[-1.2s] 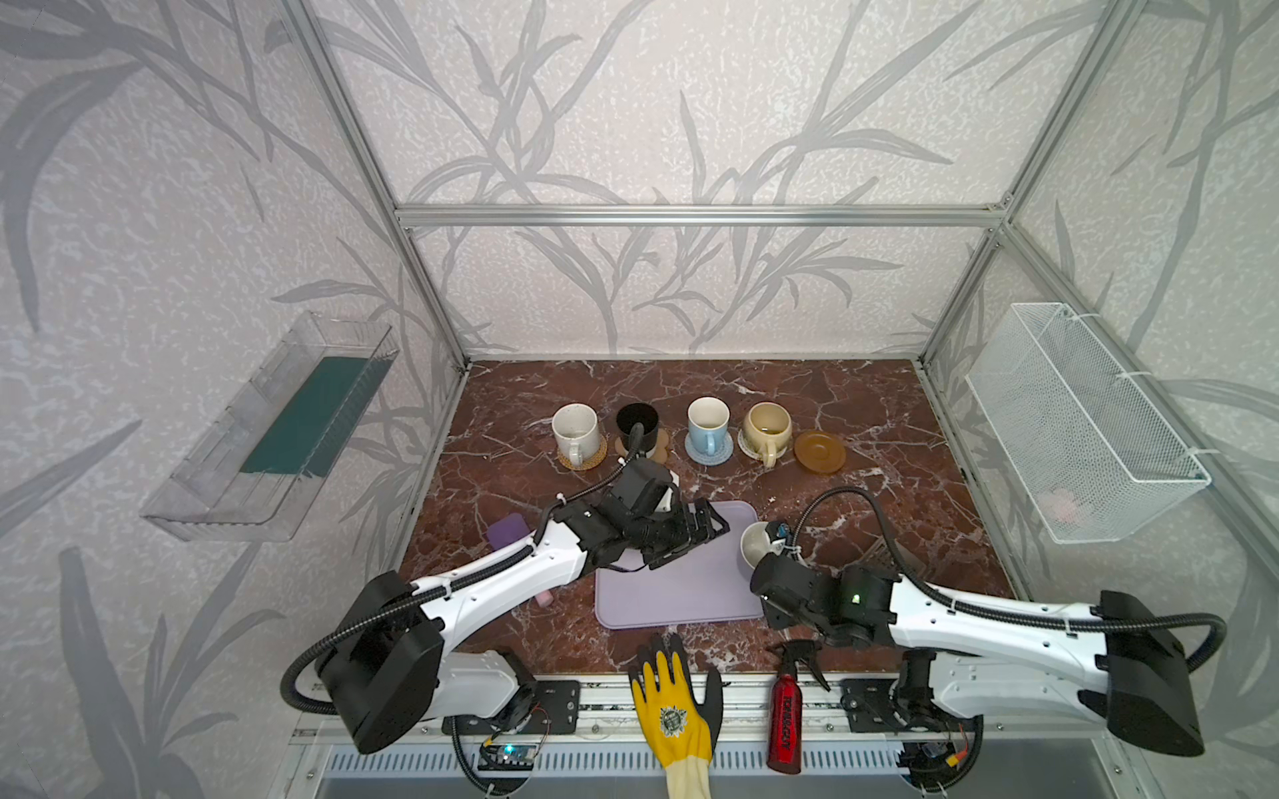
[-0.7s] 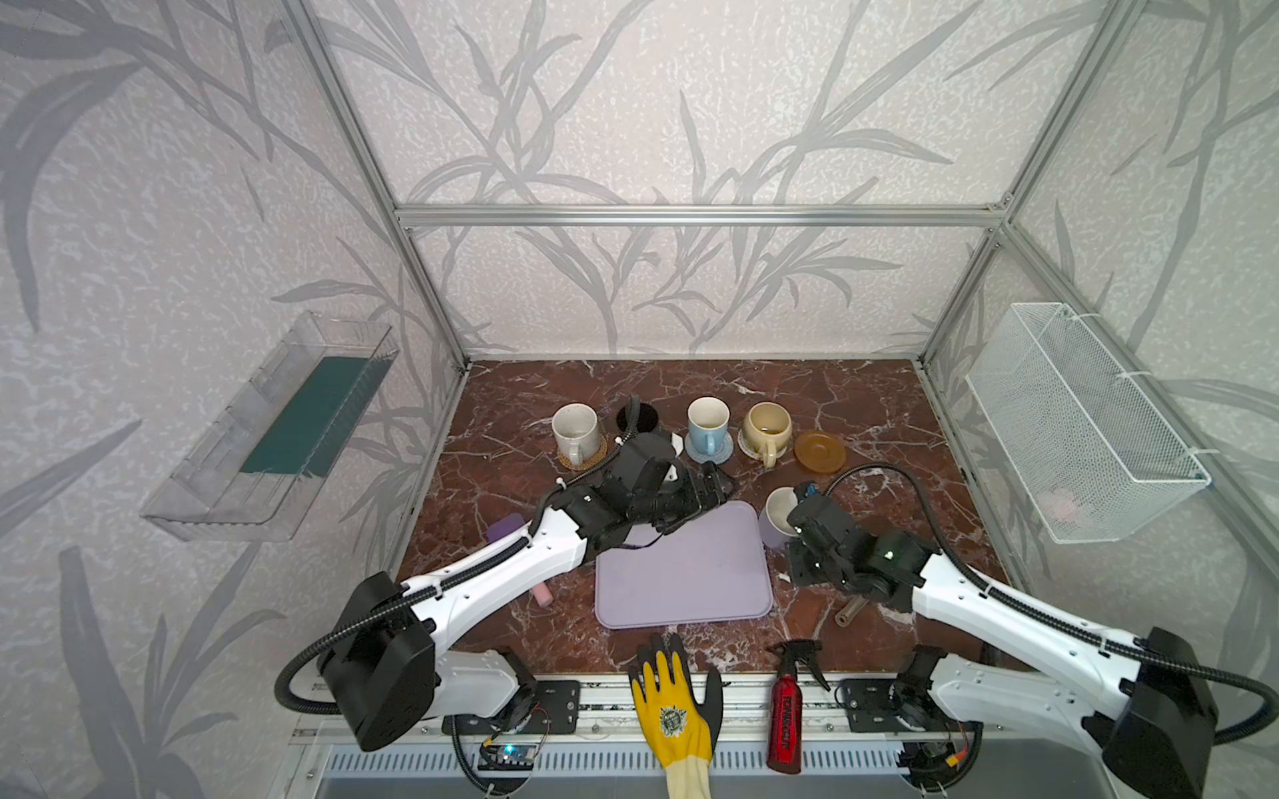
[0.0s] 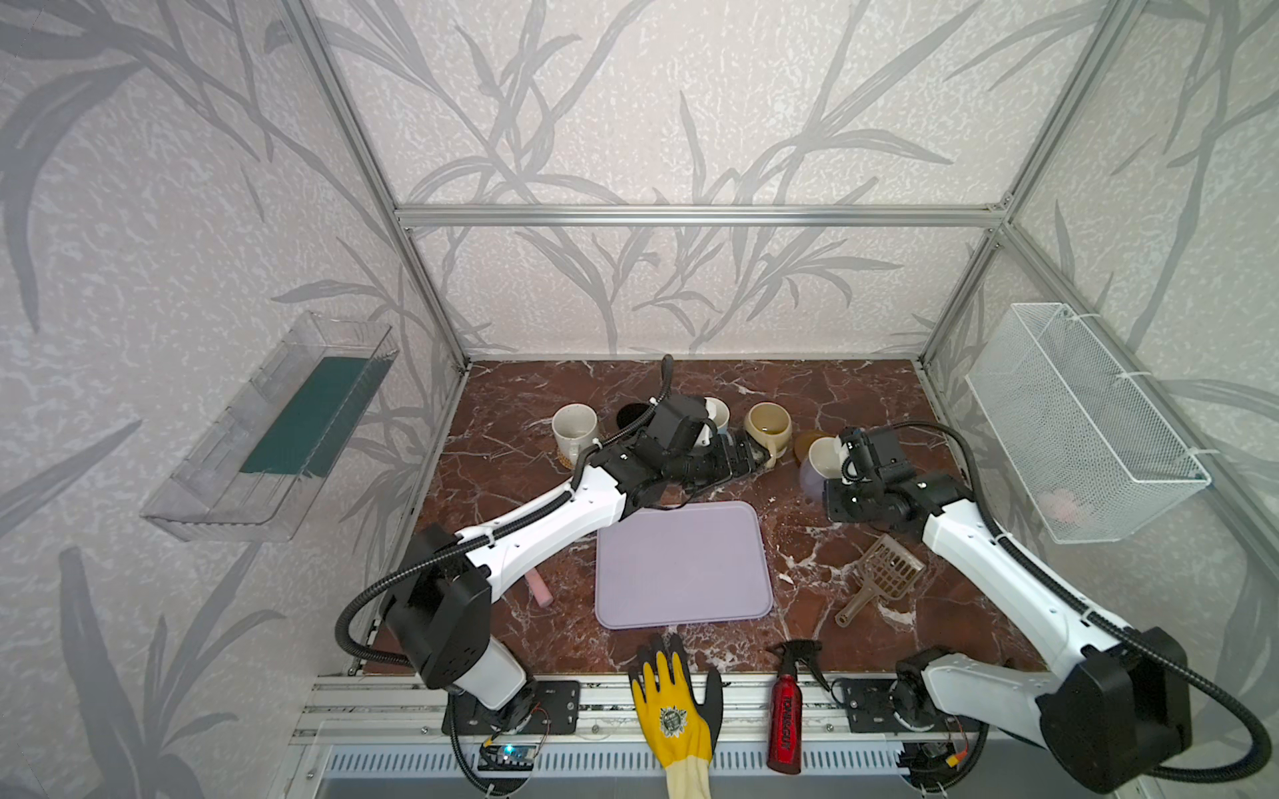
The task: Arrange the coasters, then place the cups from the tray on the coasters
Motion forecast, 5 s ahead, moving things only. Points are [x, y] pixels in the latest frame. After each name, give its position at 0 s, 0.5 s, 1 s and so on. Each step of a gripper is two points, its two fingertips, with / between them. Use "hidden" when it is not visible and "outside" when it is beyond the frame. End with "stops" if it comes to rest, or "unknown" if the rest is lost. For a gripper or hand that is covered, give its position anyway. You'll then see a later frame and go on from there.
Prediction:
lavender mug with white interior: [823, 467] [837, 443] [829, 438] [823, 432] [823, 429] [824, 432] stops
robot's left gripper: [728, 474]/[769, 456] [745, 456]/[787, 439] [749, 455]/[791, 437] [748, 454]/[789, 436] [749, 452]/[789, 433] [747, 456]/[787, 437] [745, 461]/[784, 442] [745, 460]/[784, 440] [719, 449]/[760, 431] [610, 460]/[661, 454] [522, 477]/[579, 475]
robot's right gripper: [826, 501]/[834, 501] [835, 475]/[843, 476] [826, 462]/[833, 463] [824, 461]/[832, 462] [823, 455]/[830, 456] [825, 461]/[832, 462] [823, 462]/[830, 463] [818, 470]/[832, 472] [825, 448]/[868, 454] [849, 498]/[897, 507] [851, 497]/[897, 500]

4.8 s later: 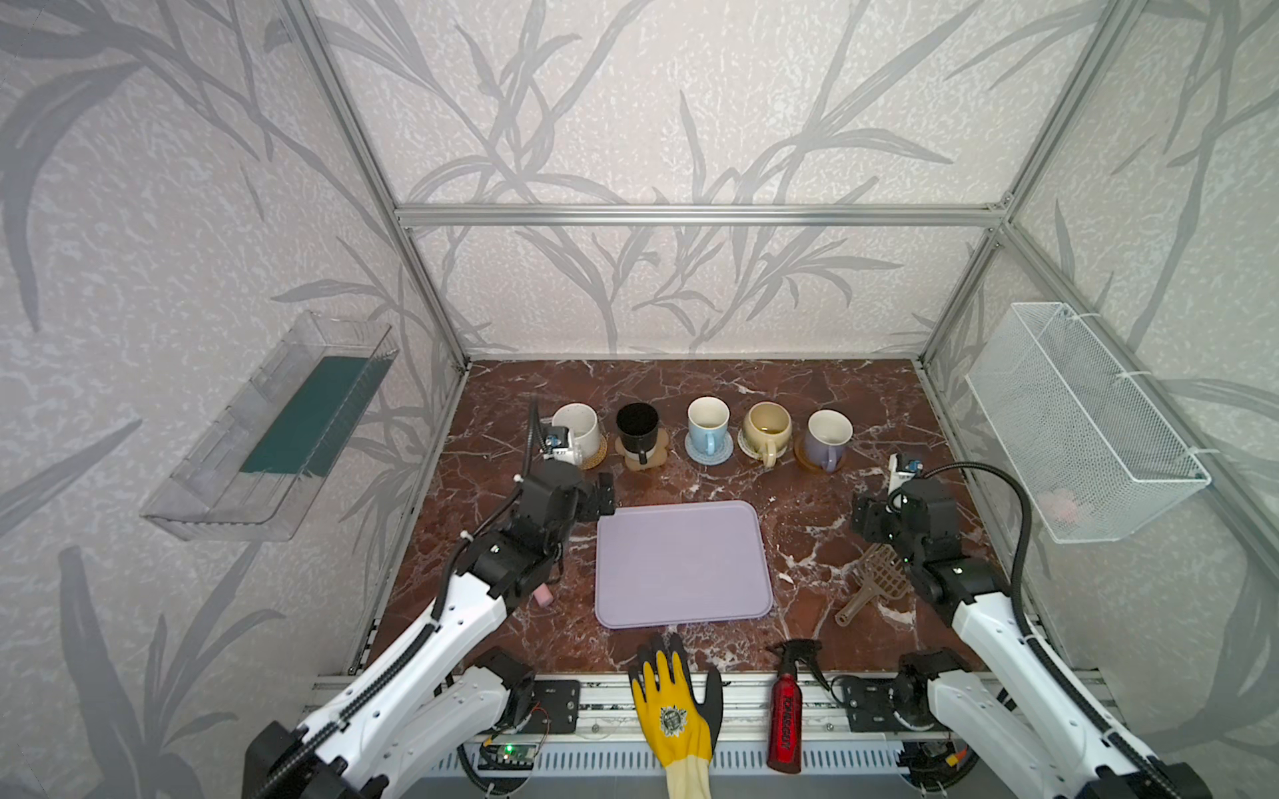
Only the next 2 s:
robot's left gripper: [551, 472]/[607, 471] [497, 483]/[552, 476] [487, 490]/[537, 477] [491, 478]/[540, 467] [494, 472]/[544, 461]
robot's right gripper: [854, 498]/[901, 503] [840, 490]/[884, 489] [829, 477]/[872, 474] [826, 471]/[872, 469] [826, 466]/[875, 464]

